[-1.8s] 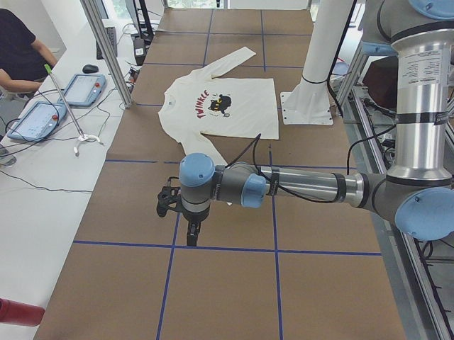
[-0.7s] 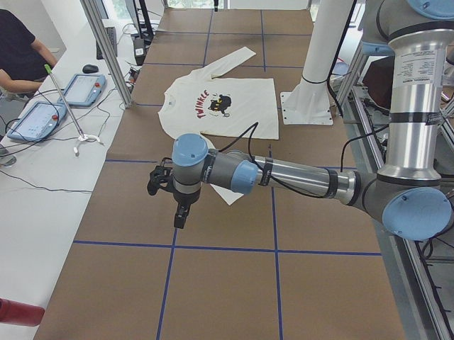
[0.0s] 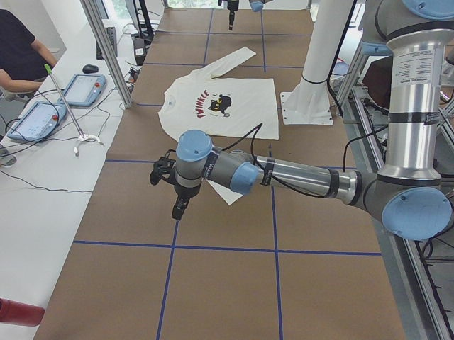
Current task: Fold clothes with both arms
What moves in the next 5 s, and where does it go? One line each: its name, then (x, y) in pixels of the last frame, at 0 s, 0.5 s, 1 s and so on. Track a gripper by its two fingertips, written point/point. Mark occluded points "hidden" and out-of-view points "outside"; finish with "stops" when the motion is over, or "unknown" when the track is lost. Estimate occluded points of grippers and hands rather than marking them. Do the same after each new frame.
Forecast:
robot's right gripper: (231, 31)/(231, 26) (242, 41)/(244, 36) (246, 50)/(247, 44) (247, 52)/(249, 45) (248, 53)/(249, 46) (248, 54)/(250, 47) (248, 55)/(250, 49) (249, 54)/(250, 52) (249, 52)/(249, 52) (243, 51)/(243, 51) (224, 55)/(224, 55)

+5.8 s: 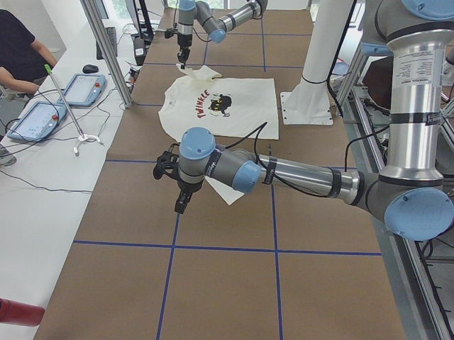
robot's left gripper: (182, 209)/(192, 187) (182, 209)/(192, 187) (182, 209)/(192, 187) (182, 209)/(192, 187) (182, 210)/(192, 188) (185, 207)/(193, 186) (199, 192)/(200, 172) (227, 184)/(222, 167) (239, 191)/(232, 175) (241, 201)/(234, 185) (240, 204)/(234, 189)
robot's right gripper: (183, 70)/(183, 70) (173, 82)/(174, 81) (173, 97)/(173, 97) (176, 103)/(176, 103) (178, 112)/(180, 109) (180, 113)/(184, 107) (186, 89)/(191, 81) (199, 59)/(200, 51) (206, 42)/(205, 34) (208, 38)/(207, 31) (207, 36)/(207, 29)

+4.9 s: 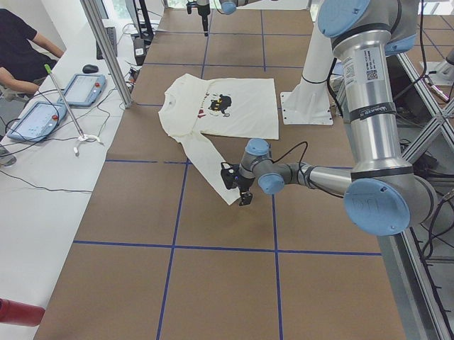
cream long-sleeve shirt: (214, 116) (214, 116) (214, 116) (214, 116) (214, 116) (214, 114) (214, 111) (215, 108) stops
robot's left gripper: (241, 205)/(234, 189) (240, 203)/(234, 189) (239, 201)/(234, 191) (237, 196)/(236, 195) (235, 183)/(235, 183) (221, 157)/(221, 157) (202, 123)/(201, 123) (187, 92)/(187, 91) (184, 67)/(184, 67) (187, 62)/(187, 62) (188, 64)/(188, 63)
robot's right gripper: (208, 37)/(207, 30) (207, 36)/(207, 29) (207, 35)/(207, 29) (207, 35)/(207, 29) (207, 34)/(207, 28) (212, 32)/(212, 25) (216, 30)/(217, 23) stops

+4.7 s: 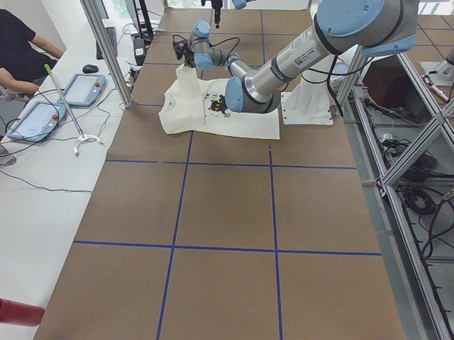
robot's left gripper: (186, 65)/(186, 64) (190, 61)/(190, 61) (194, 61)/(193, 60) (199, 64)/(197, 55) (199, 71)/(196, 56) (199, 86)/(198, 73) (209, 101)/(210, 87) (219, 115)/(222, 101) (223, 120)/(227, 106) stops
robot's right gripper: (219, 29)/(220, 22) (219, 29)/(220, 23) (218, 29)/(220, 23) (218, 29)/(219, 23) (216, 29)/(217, 23) (214, 34)/(216, 28) (219, 43)/(221, 38) (232, 57)/(235, 52) (252, 74)/(255, 68) (266, 81)/(268, 74) (268, 82)/(270, 75)

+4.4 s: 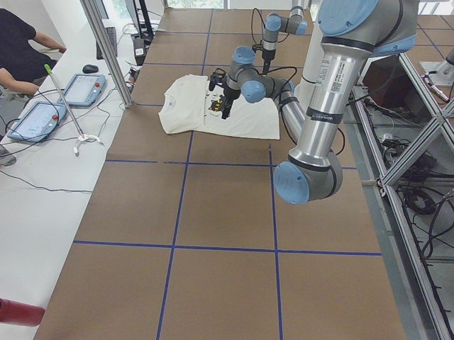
robot's left gripper: (223, 118)/(227, 105) (224, 117)/(228, 103) (224, 117)/(228, 104) (224, 118)/(228, 104) (226, 122)/(228, 108) (253, 130)/(250, 116) (273, 135)/(268, 123) (278, 141)/(273, 130) (277, 142)/(273, 132) (277, 141)/(274, 135) (276, 137)/(275, 136)

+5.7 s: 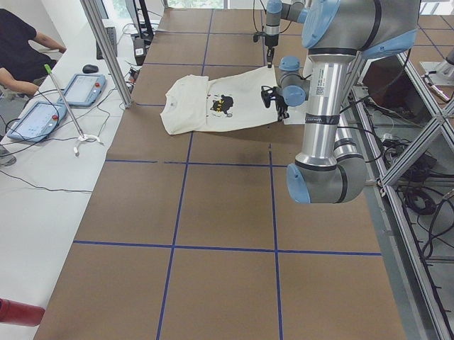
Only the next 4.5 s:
cream long-sleeve shirt: (221, 101) (231, 101) (231, 102) (223, 104) (216, 105) (213, 105) (210, 106) stops
robot's left gripper: (280, 121)/(280, 121) (294, 110)/(294, 110) (289, 109)/(289, 108) (263, 108)/(263, 108) (231, 110)/(231, 110) (202, 119)/(202, 119) (190, 126)/(190, 126) (186, 130)/(186, 129) stops
robot's right gripper: (270, 69)/(270, 69) (282, 63)/(282, 63) (275, 60)/(275, 60) (250, 61)/(250, 61) (221, 59)/(221, 59) (203, 64)/(203, 64) (194, 66)/(194, 65) (194, 68)/(194, 68) stops

